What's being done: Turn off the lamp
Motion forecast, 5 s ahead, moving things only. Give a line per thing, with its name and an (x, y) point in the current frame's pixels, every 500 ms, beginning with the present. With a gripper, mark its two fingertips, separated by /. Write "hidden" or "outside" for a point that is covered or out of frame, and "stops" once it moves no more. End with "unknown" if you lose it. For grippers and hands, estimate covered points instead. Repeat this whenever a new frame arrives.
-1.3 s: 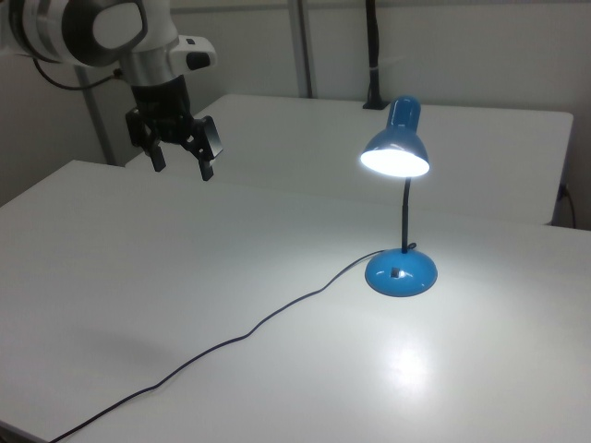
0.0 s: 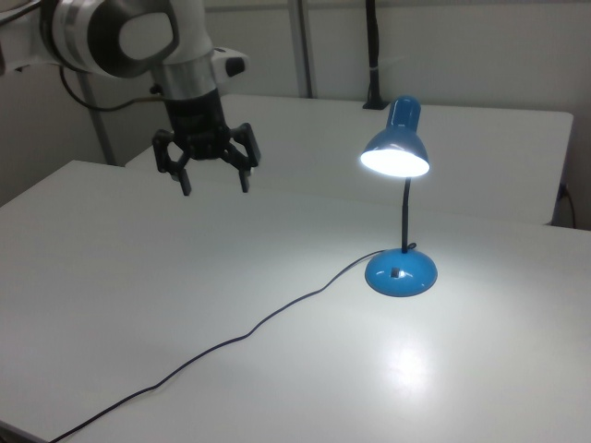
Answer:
gripper: (244, 188)/(191, 192) (322, 233)/(298, 234) (405, 274)/(405, 274) (414, 281)/(414, 281) (397, 259)/(396, 259) (396, 262)/(395, 262) (396, 267)/(396, 267) (398, 275)/(398, 275) (398, 278)/(398, 278) (384, 292)/(383, 292) (320, 269)/(283, 262)

